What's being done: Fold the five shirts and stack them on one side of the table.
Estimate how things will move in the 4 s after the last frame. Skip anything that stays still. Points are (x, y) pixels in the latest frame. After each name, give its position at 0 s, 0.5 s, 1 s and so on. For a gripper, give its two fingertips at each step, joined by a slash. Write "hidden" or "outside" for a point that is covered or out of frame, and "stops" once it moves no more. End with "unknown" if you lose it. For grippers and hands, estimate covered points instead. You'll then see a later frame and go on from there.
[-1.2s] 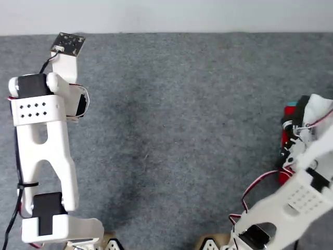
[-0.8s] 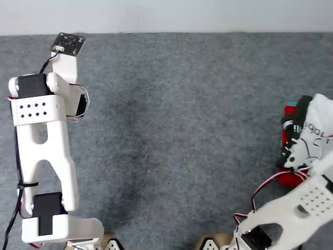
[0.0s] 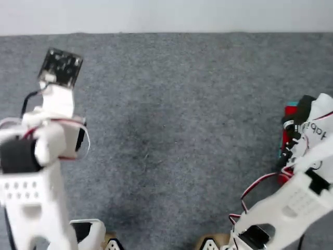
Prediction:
left gripper: (74, 122)/(65, 120) (67, 131)/(57, 133) (75, 139)/(67, 142) (86, 148)/(79, 150) (94, 161)/(88, 162) (95, 162)/(88, 164) stops
right gripper: outside (287, 108)/(301, 111) (262, 128)/(275, 132) (234, 152)/(246, 156) (220, 171)/(232, 172) (215, 181)/(227, 181) stops

